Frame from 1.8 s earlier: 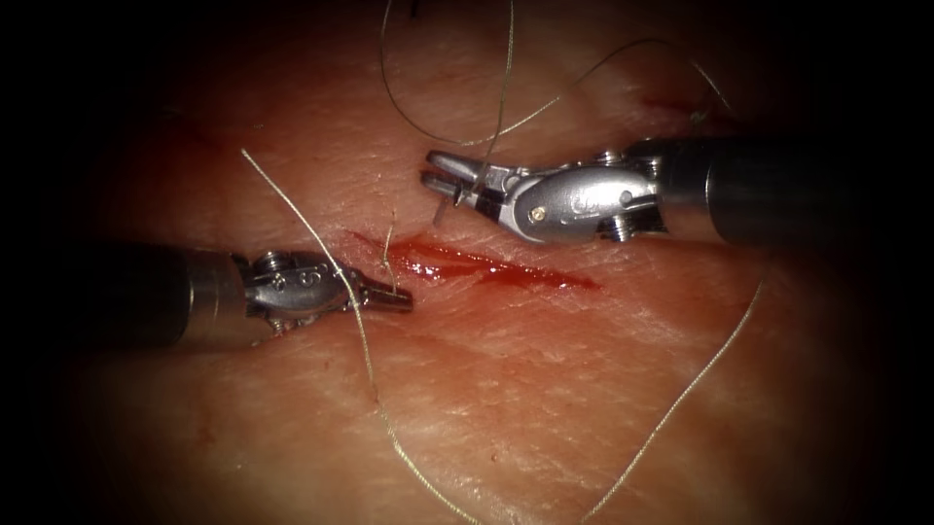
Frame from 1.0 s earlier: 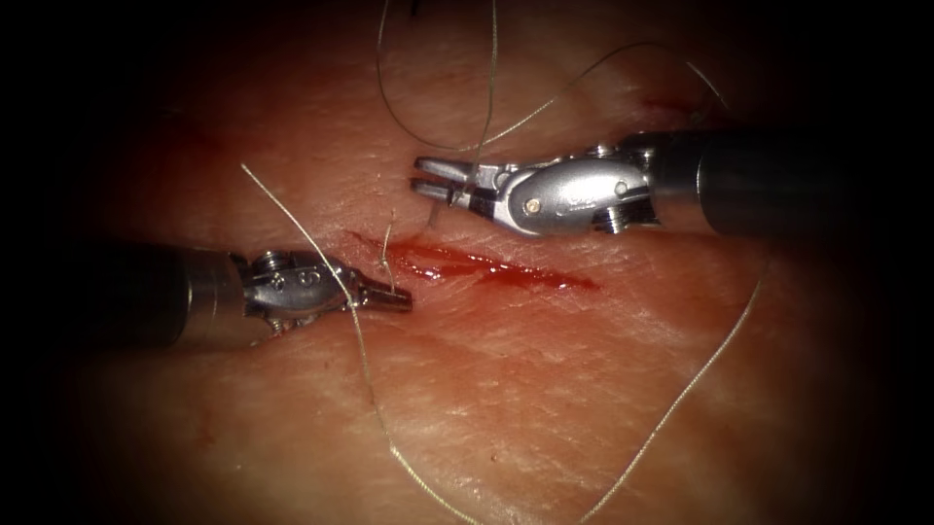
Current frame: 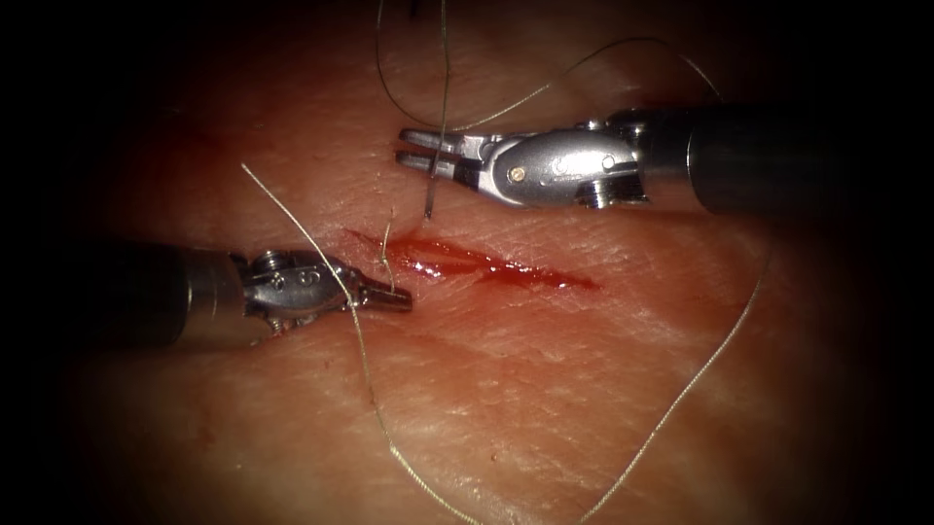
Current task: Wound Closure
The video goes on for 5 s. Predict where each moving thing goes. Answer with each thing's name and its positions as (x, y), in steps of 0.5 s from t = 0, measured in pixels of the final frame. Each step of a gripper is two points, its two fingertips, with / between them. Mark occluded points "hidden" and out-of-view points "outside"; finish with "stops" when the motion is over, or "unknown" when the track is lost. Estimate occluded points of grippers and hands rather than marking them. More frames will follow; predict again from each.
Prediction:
curved suture needle: (433, 181) (434, 182) (435, 183) (434, 178) (433, 171) (431, 171) (426, 175) (422, 188) (418, 218) (421, 240) (428, 252)
right gripper: (400, 134)/(397, 156) (400, 137)/(397, 159) (400, 139)/(397, 161) (401, 132)/(397, 154) (402, 119)/(398, 142) (400, 113)/(396, 135) (395, 112)/(391, 133) (388, 124)/(384, 143) (381, 151)/(378, 168) (383, 175)/(381, 192) (402, 195)/(401, 215)

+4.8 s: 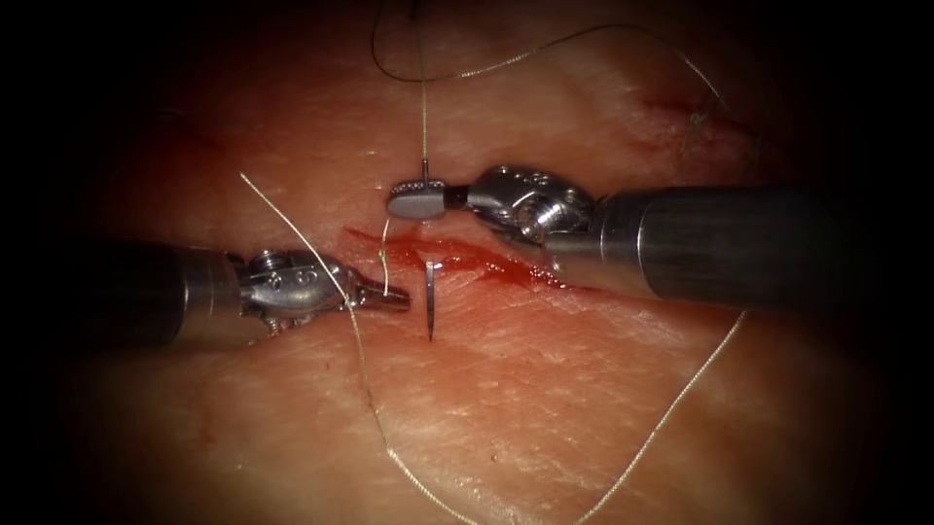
curved suture needle: (428, 251) (429, 254) (431, 257) (432, 260) (432, 256) (430, 256) (422, 241) (406, 273) (391, 265) (398, 155) (406, 201)
thin pale suture thread: (505, 232) (505, 232) (505, 233) (505, 233) (509, 229) (509, 230) (509, 229) (501, 227) (499, 216) (508, 192) (506, 196)
left gripper: (409, 295)/(409, 308) (414, 290)/(415, 327) (419, 285)/(421, 346) (429, 287)/(430, 360) (447, 272)/(444, 338) (455, 278)/(448, 337) (458, 289)/(458, 306) (435, 330)/(432, 351) (419, 334)/(412, 362) (434, 223)/(428, 254) (442, 269)/(438, 297)
right gripper: (390, 191)/(388, 207) (420, 201)/(419, 226) (450, 211)/(451, 245) (480, 219)/(482, 260) (481, 226)/(486, 267) (479, 233)/(485, 274) (480, 238)/(486, 279) (490, 244)/(498, 284) (492, 250)/(500, 292) (479, 253)/(488, 294) (452, 241)/(461, 277)

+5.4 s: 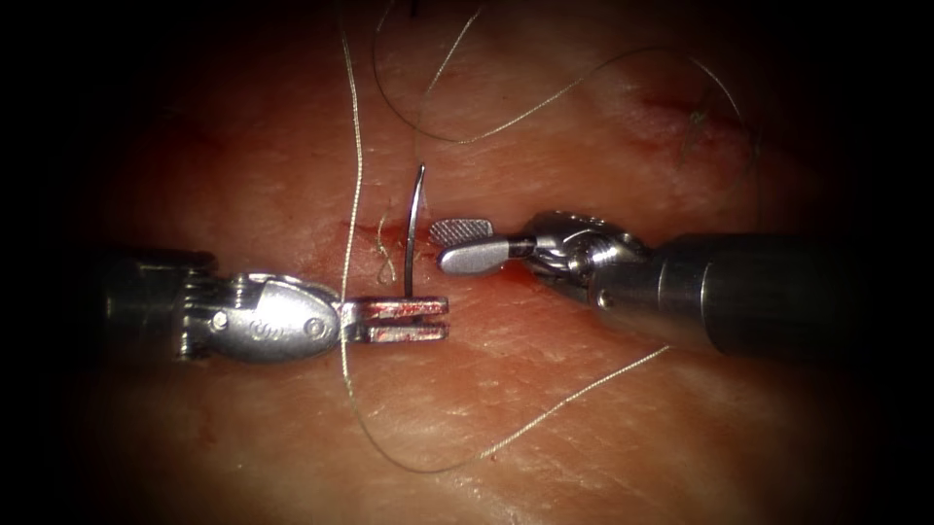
curved suture needle: (412, 238) (419, 248) (412, 257) (451, 264) (468, 267) (474, 257) (470, 239) (457, 220) (445, 201) (444, 202) (436, 202)
left gripper: (448, 305)/(447, 332) (457, 315)/(454, 343) (451, 330)/(448, 357) (421, 341)/(405, 395) (410, 322)/(400, 356) (417, 267)/(413, 277) (420, 239)/(417, 247) (419, 235)/(416, 244) (417, 232)/(414, 241) (421, 233)/(418, 243) (411, 257)/(408, 266)
right gripper: (430, 232)/(439, 262) (398, 226)/(407, 255) (382, 235)/(384, 248) (424, 225)/(427, 237) (447, 209)/(449, 224) (462, 186)/(460, 205) (460, 171)/(456, 191) (445, 161)/(439, 182) (429, 152)/(423, 172) (424, 153)/(419, 172) (410, 153)/(404, 173)

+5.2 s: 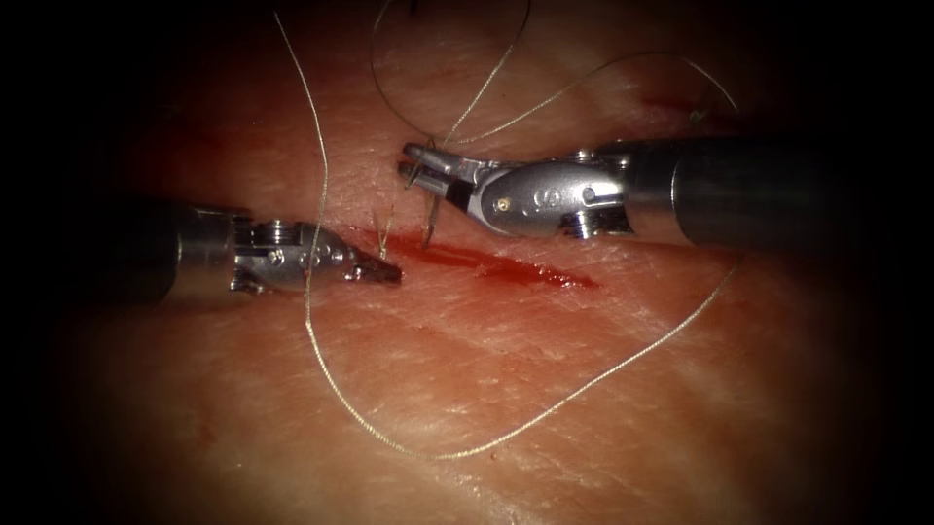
curved suture needle: (433, 198) (432, 200) (430, 202) (428, 203) (423, 207) (420, 220) (412, 240) (403, 260) (401, 266) (403, 268) (407, 271)
left gripper: (401, 271)/(398, 280) (399, 276)/(396, 285) (396, 280)/(394, 291) (391, 283)/(388, 295) (386, 285)/(383, 297) (383, 287)/(381, 299) (382, 287)/(379, 297) (380, 286)/(377, 296) (378, 284)/(376, 294) stops
right gripper: (404, 149)/(398, 169) (406, 149)/(400, 170) (408, 150)/(402, 170) (407, 152)/(401, 172) (402, 158)/(396, 179) (401, 160)/(395, 180) (390, 180)/(385, 198) (380, 200)/(374, 217) (379, 208)/(375, 223) (382, 211)/(377, 230) (387, 213)/(378, 242)

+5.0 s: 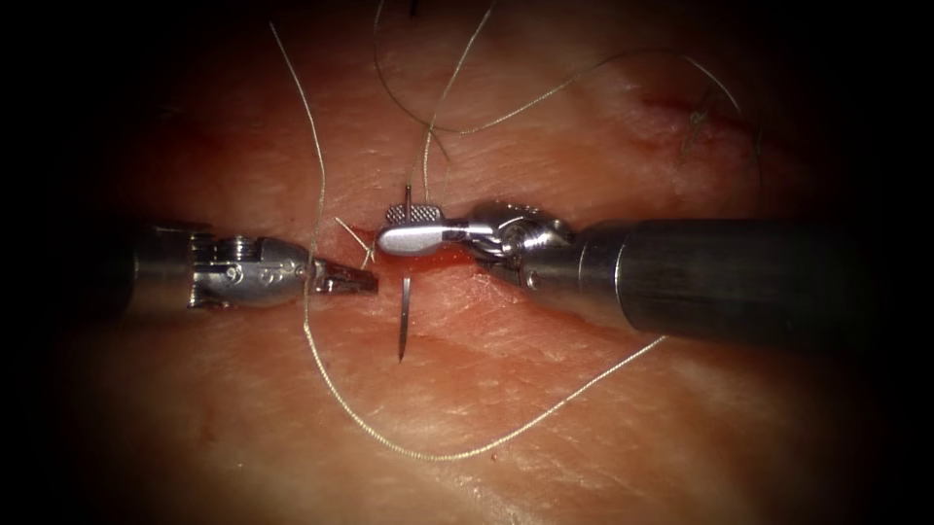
curved suture needle: (407, 271) (414, 249) (416, 245) (407, 277) (406, 320) (369, 263) (272, 97) (234, 104) (236, 189) (231, 215) (240, 227)
thin pale suture thread: (493, 201) (495, 200) (495, 200) (493, 203) (499, 208) (492, 206) (456, 200) (441, 205) (442, 216) (440, 222) (444, 228)
left gripper: (378, 277)/(376, 290) (381, 246)/(382, 331) (412, 262)/(406, 349) (411, 310)/(406, 352) (406, 359)/(397, 383) (365, 295)/(357, 321) (278, 129)/(277, 155) (239, 140)/(242, 167) (239, 234)/(241, 264) (233, 263)/(235, 295) (243, 275)/(243, 307)
right gripper: (387, 213)/(378, 242) (435, 233)/(435, 267) (473, 248)/(479, 283) (479, 266)/(487, 303) (479, 285)/(485, 324) (473, 299)/(480, 339) (461, 295)/(464, 344) (434, 258)/(421, 317) (409, 258)/(405, 278) (405, 234)/(388, 291) (426, 273)/(417, 304)

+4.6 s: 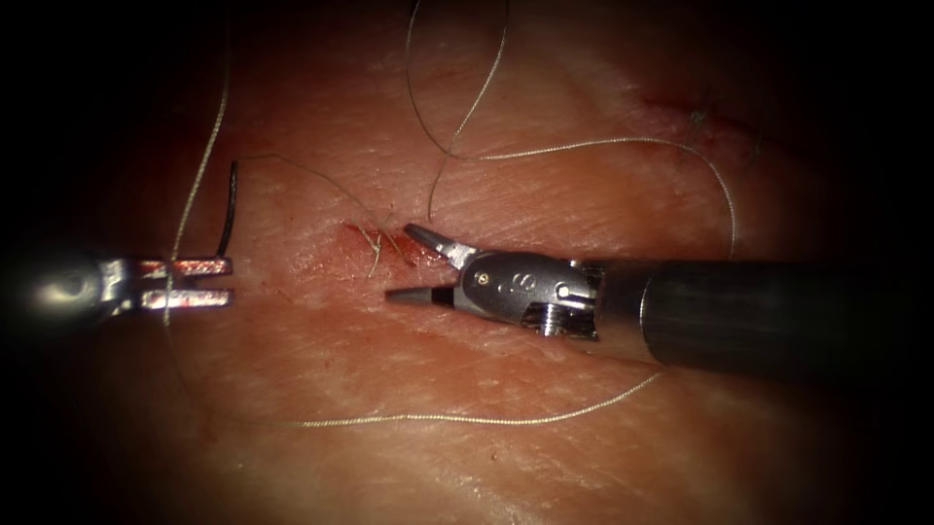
curved suture needle: (229, 217) (242, 229) (246, 237) (198, 183) (170, 166) (175, 172) (173, 169) (178, 180) (193, 206) (143, 192) (129, 187)
thin pale suture thread: (439, 223) (445, 229) (437, 249) (417, 250) (409, 255) (412, 257) (412, 258) (416, 275) (424, 301) (412, 311) (407, 312)
left gripper: (232, 265)/(233, 298) (245, 278)/(246, 310) (252, 285)/(252, 314) (200, 226)/(204, 253) (172, 205)/(177, 231) (179, 210)/(183, 236) (175, 207)/(180, 232) (176, 221)/(180, 245) (184, 250)/(188, 273) (129, 232)/(134, 256) (115, 227)/(120, 252)
right gripper: (406, 227)/(385, 296) (431, 285)/(425, 306) (397, 385)/(394, 399) (412, 316)/(395, 399) (416, 259)/(399, 335) (396, 247)/(382, 318) (426, 294)/(419, 328) (461, 381)/(459, 392) (484, 472)/(481, 481) (558, 408)/(542, 479) (510, 298)/(493, 374)

